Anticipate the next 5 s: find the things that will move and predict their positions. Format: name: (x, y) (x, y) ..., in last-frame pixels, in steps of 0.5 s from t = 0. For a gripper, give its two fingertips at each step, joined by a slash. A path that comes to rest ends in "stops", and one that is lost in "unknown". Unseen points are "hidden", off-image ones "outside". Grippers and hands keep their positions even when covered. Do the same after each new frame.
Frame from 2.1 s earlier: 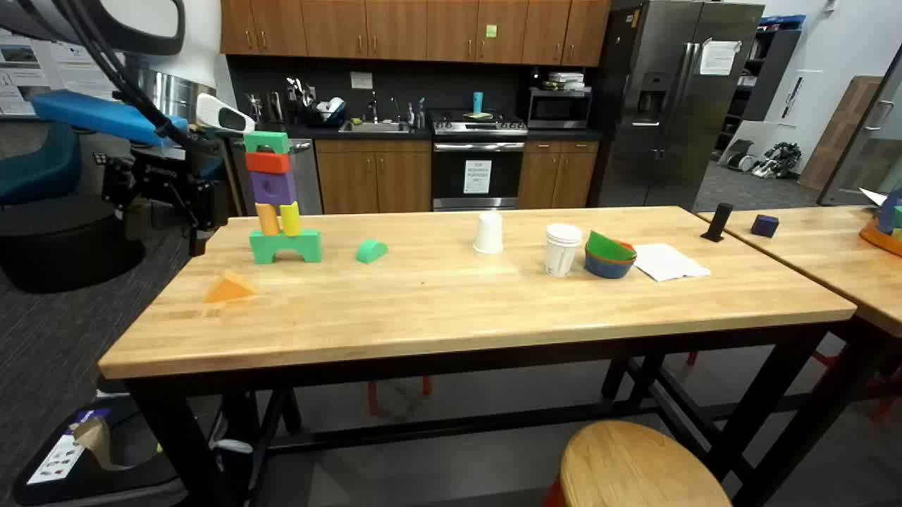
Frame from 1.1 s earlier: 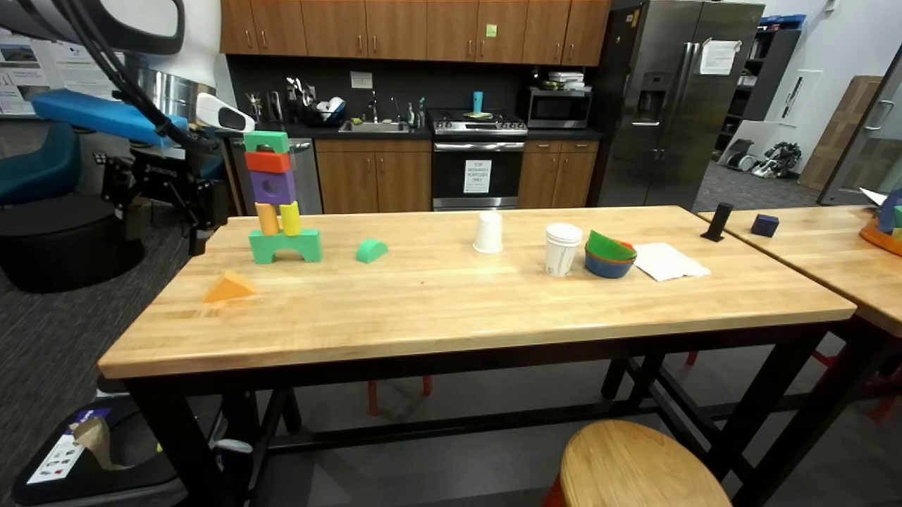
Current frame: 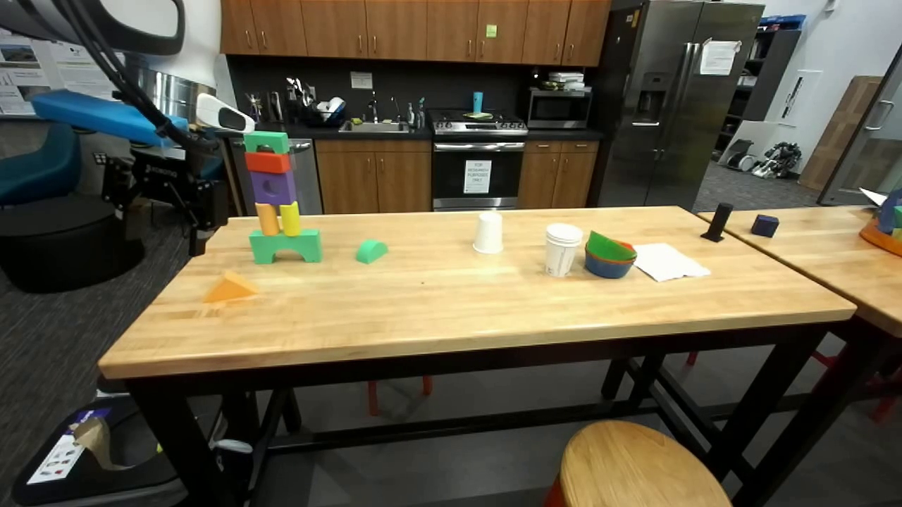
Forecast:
gripper: (194, 258)/(133, 243) (194, 258)/(133, 243) (194, 258)/(133, 243) (193, 261)/(132, 247) (222, 282)/(167, 271) (264, 279)/(217, 271) (297, 270)/(256, 261) (314, 264)/(277, 251) (300, 247)/(262, 233) (297, 246)/(259, 233) (308, 215)/(269, 204)

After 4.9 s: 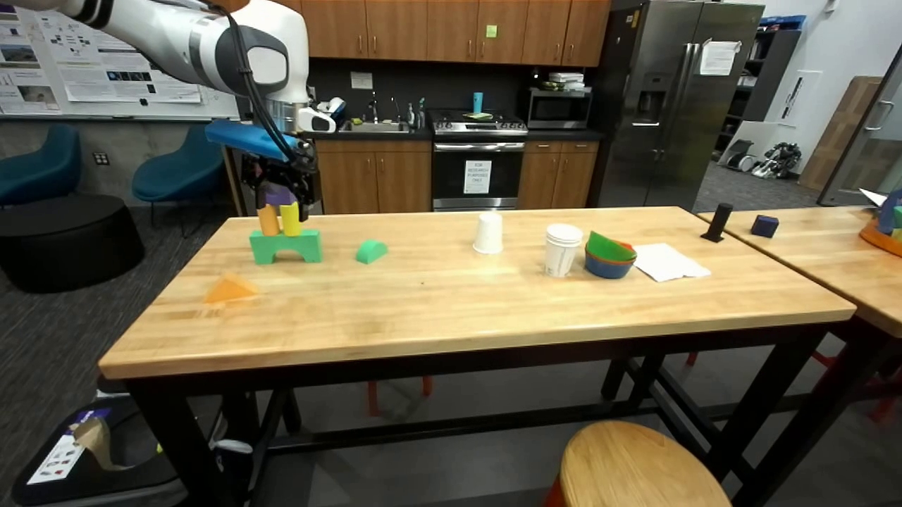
gripper: (302, 224)/(263, 213) (334, 211)/(297, 201) (354, 219)/(320, 209) (362, 221)/(329, 211) (373, 223)/(341, 214) (375, 232)/(344, 224) (380, 235)/(349, 227) (382, 238)/(352, 230) (382, 240)/(353, 232) (384, 245)/(355, 236) (383, 247)/(354, 239)

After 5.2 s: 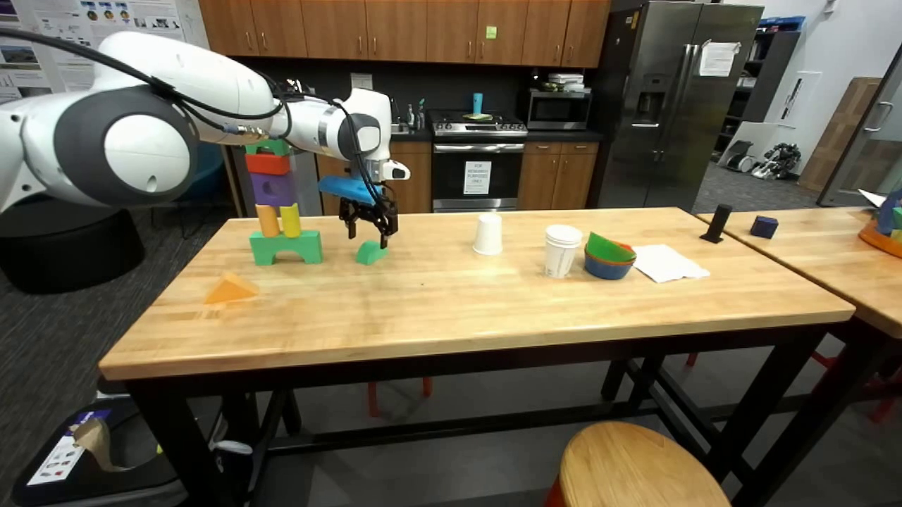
gripper: (383, 249)/(353, 240) (380, 254)/(351, 244) (375, 255)/(356, 249) (373, 254)/(361, 249) (378, 254)/(358, 247) (379, 255)/(356, 247) (380, 258)/(352, 248) (387, 255)/(360, 245) (387, 251)/(368, 243) (387, 249)/(375, 245) (387, 247)/(376, 242)

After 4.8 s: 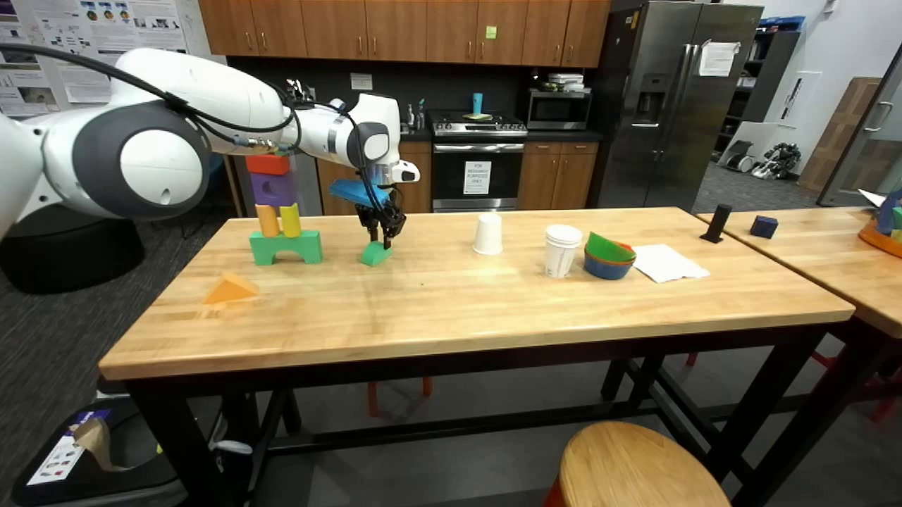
green half-round foam block: (375, 254) (361, 218) (347, 182) (334, 148) (327, 127) (327, 127) (328, 123) (335, 103) (344, 103) (350, 103) (352, 103)
gripper: (387, 249)/(375, 245) (383, 232)/(371, 228) (361, 183)/(346, 180) (346, 142)/(329, 140) (339, 119)/(321, 118) (339, 120)/(321, 118) (340, 115)/(322, 115) (346, 93)/(332, 92) (360, 94)/(346, 93) (359, 95)/(346, 94) (352, 97)/(342, 94)

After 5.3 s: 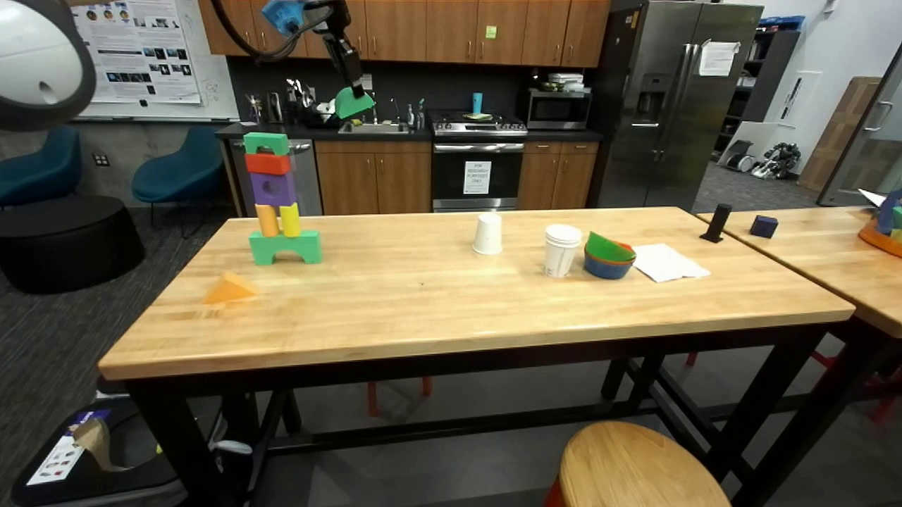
green half-round foam block: (354, 103) (360, 103) (365, 104) (369, 104) (355, 106) (345, 96) (344, 94) (344, 94) (344, 99) (342, 104) (335, 107)
gripper: (359, 97)/(353, 91) (360, 98)/(355, 92) (367, 100)/(365, 92) (372, 101)/(373, 93) (358, 103)/(358, 94) (349, 95)/(347, 87) (347, 90)/(346, 82) (348, 91)/(346, 83) (349, 95)/(347, 87) (346, 100)/(344, 93) (334, 103)/(333, 96)

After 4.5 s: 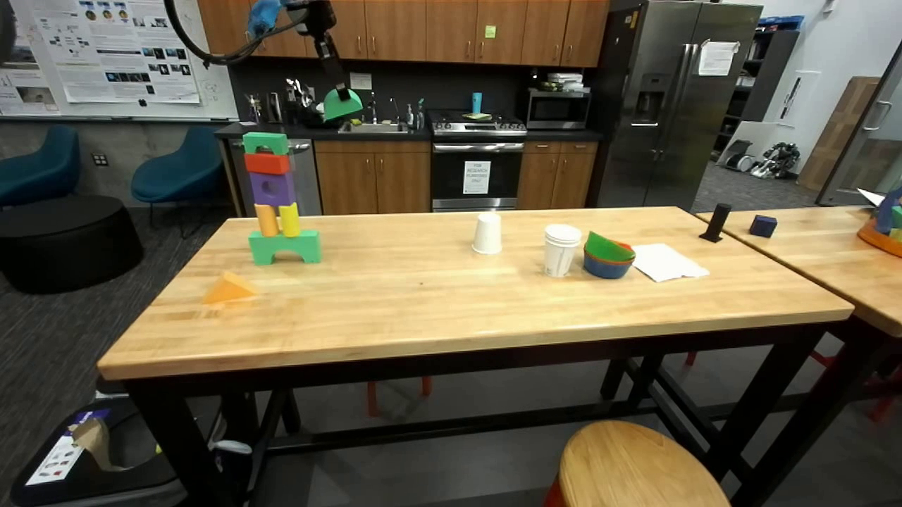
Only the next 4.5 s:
green half-round foam block: (342, 104) (336, 107) (330, 110) (324, 113) (287, 114) (285, 112) (282, 110) (280, 107) (274, 99) (272, 97)
gripper: (346, 100)/(345, 93) (335, 102)/(334, 95) (332, 109)/(334, 99) (331, 113)/(335, 102) (287, 111)/(289, 104) (272, 106)/(273, 100) (275, 111)/(276, 105) (285, 104)/(288, 98) (275, 95)/(279, 90) (274, 95)/(279, 89)

